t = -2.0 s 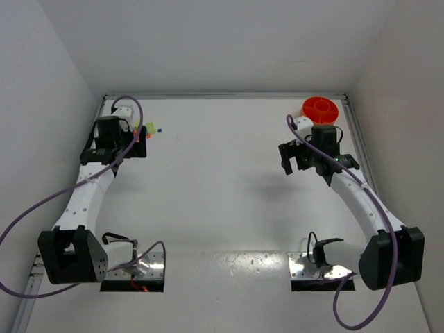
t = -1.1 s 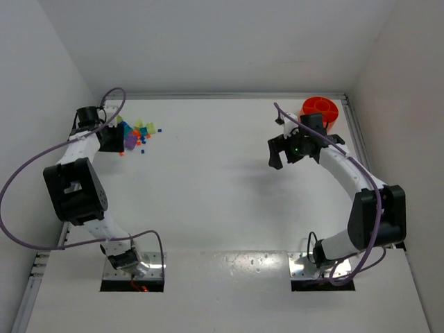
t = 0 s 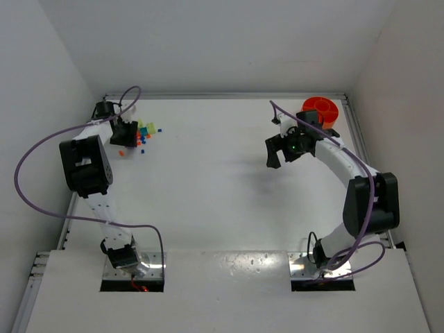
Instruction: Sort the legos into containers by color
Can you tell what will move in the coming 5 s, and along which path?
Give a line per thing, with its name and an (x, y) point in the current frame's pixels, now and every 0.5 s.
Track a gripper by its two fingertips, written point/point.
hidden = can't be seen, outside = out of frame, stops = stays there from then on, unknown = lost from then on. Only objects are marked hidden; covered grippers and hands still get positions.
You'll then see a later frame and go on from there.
rounded purple lego: (130, 142) (148, 151) (166, 161) (184, 171) (198, 173) (205, 174) (206, 176) (209, 174) (231, 153) (281, 111) (307, 109)
robot's left gripper: (125, 144)/(136, 145) (127, 141)/(134, 143) (135, 147)/(141, 149) (176, 168)/(177, 172) (197, 172)/(196, 176) (202, 176)/(200, 180) (202, 176)/(200, 180) (202, 176)/(200, 180) (184, 156)/(185, 166) (167, 136)/(178, 149) (163, 134)/(179, 142)
robot's right gripper: (268, 164)/(285, 155) (266, 164)/(282, 155) (259, 165)/(272, 157) (247, 150)/(252, 142) (230, 163)/(229, 157) (218, 170)/(217, 165) (213, 177)/(210, 172) (211, 177)/(210, 174) (234, 156)/(237, 152) (289, 105)/(294, 103) (309, 110)/(314, 108)

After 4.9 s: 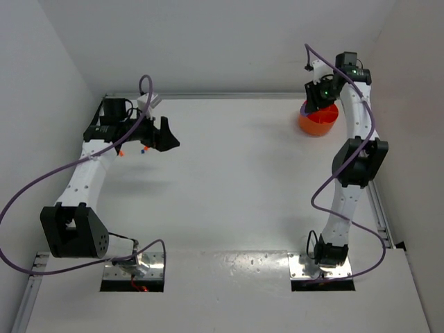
robot's left gripper: (163, 135)/(179, 143) (163, 133)/(179, 140) (163, 134)/(179, 142) (163, 134)/(179, 141) (161, 134)/(178, 141) (156, 133)/(174, 138) (114, 114)/(134, 115) (102, 124)/(115, 120) (110, 131)/(122, 126) (110, 128)/(121, 122) (107, 134)/(117, 128)
robot's right gripper: (307, 110)/(313, 107) (312, 108)/(317, 106) (310, 110)/(316, 108) (312, 108)/(317, 105) (312, 108)/(318, 106) (310, 107)/(319, 103) (290, 108)/(307, 102) (272, 132)/(286, 129) (269, 130)/(284, 127) stops

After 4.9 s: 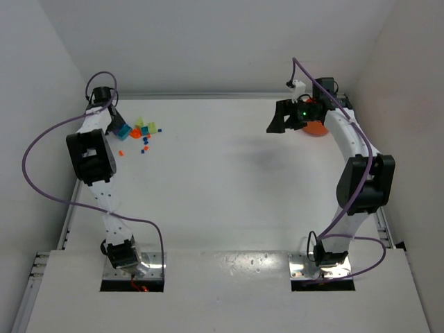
oblong purple lego: hidden hidden hidden (128, 119) (166, 139) (207, 160) (217, 163) (218, 165) (218, 165) (249, 133) (299, 107)
robot's left gripper: (107, 133)/(117, 127) (109, 134)/(117, 129) (114, 134)/(117, 132) (121, 135)/(125, 134) (169, 157)/(170, 160) (207, 163)/(207, 165) (212, 167)/(211, 169) (214, 170)/(214, 172) (214, 171)/(213, 173) (185, 149)/(188, 155) (169, 121)/(186, 134)
robot's right gripper: (268, 130)/(283, 127) (268, 132)/(282, 128) (268, 132)/(282, 129) (265, 132)/(278, 129) (263, 141)/(267, 133) (246, 156)/(246, 147) (228, 166)/(228, 158) (221, 168)/(220, 161) (219, 168)/(219, 165) (244, 141)/(246, 138) (297, 107)/(301, 105)

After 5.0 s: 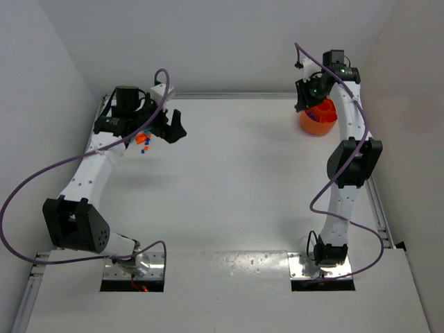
oblong purple lego: (300, 106) (310, 109) (311, 111) (311, 112) (312, 112) (312, 112) hidden hidden hidden hidden hidden
robot's left gripper: (169, 121)/(186, 133) (169, 126)/(187, 135) (169, 128)/(187, 137) (169, 130)/(186, 138) (166, 129)/(185, 137) (129, 114)/(151, 116) (123, 133)/(137, 134) (119, 136)/(133, 138) (119, 141)/(133, 143) (122, 138)/(134, 140) (126, 138)/(133, 139)
robot's right gripper: (299, 108)/(303, 106) (310, 108)/(314, 107) (312, 111)/(316, 109) (315, 111)/(321, 109) (313, 109)/(322, 107) (298, 101)/(317, 96) (286, 120)/(301, 119) stops

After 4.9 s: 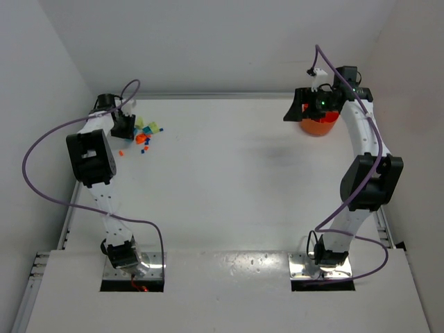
long teal lego brick: (130, 135) (145, 140) (198, 137) (222, 144) (226, 144) (226, 146) (257, 128) (318, 111) (332, 116) stops
robot's left gripper: (126, 137)/(132, 139) (129, 136)/(136, 138) (196, 143)/(200, 150) (217, 146)/(221, 153) (219, 145)/(222, 152) (217, 147)/(221, 154) (211, 140)/(220, 156) (207, 137)/(215, 155) stops
robot's right gripper: (285, 118)/(300, 116) (276, 126)/(288, 126) (254, 122)/(260, 123) (236, 131)/(240, 132) (228, 139)/(232, 140) (226, 144)/(227, 144) (254, 129)/(257, 128) (325, 102)/(330, 100) (332, 113)/(336, 112) stops

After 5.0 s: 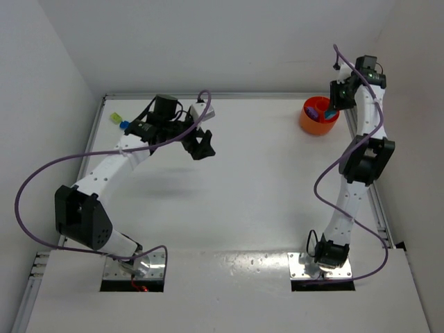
round orange lego: hidden hidden hidden (146, 144) (146, 144) (146, 144) (146, 144) (146, 144) (145, 145) (144, 150) (143, 154)
tiny orange lego: hidden hidden hidden (149, 136) (149, 136) (149, 136) (149, 136) (149, 136) (173, 145) (229, 167) (284, 188)
tiny blue lego: hidden hidden hidden (142, 151) (142, 151) (142, 151) (142, 151) (142, 151) (141, 153) (138, 156) (136, 160)
robot's left gripper: (205, 136)/(214, 152) (205, 136)/(214, 152) (198, 130)/(210, 146) (145, 121)/(165, 128) (141, 119)/(151, 123) (144, 122)/(153, 128) (148, 125)/(157, 131) (147, 127)/(156, 133) (145, 130)/(153, 135) (145, 134)/(151, 137) (147, 138)/(152, 140)
robot's right gripper: (331, 110)/(335, 109) (331, 111)/(335, 111) (327, 109)/(338, 108) (319, 104)/(329, 104) (298, 120)/(307, 121) (295, 119)/(304, 119) (294, 119)/(303, 120) stops

